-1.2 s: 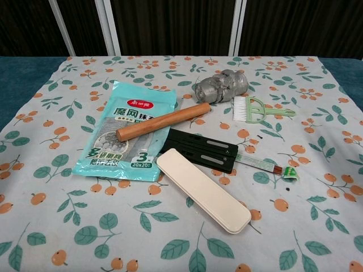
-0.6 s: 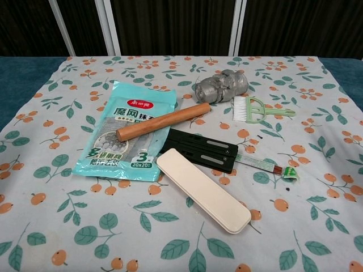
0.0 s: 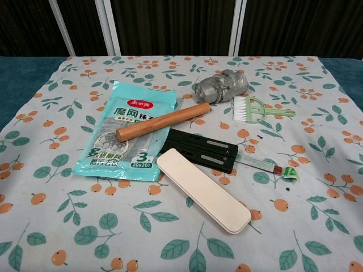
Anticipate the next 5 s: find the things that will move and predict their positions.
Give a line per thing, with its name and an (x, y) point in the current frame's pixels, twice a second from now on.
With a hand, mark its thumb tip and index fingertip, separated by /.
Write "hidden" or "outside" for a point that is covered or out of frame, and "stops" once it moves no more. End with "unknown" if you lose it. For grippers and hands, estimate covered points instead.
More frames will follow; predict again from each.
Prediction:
packaged wooden chopsticks: (233, 156) (233, 156) (233, 156) (233, 156) (233, 156) (233, 156) (233, 157) (233, 157) (236, 155) (248, 146) (273, 130)
right robot hand: outside (318, 168)/(300, 122) (271, 174)/(261, 144) (255, 172)/(248, 149) (254, 170)/(248, 150) (254, 168)/(250, 154) (256, 170)/(252, 157) (259, 171)/(255, 159) (263, 168)/(261, 159) (277, 157)/(274, 147) (306, 133)/(305, 123)

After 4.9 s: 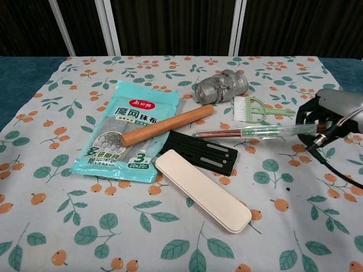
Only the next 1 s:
packaged wooden chopsticks: (267, 131) (303, 108) (321, 49)

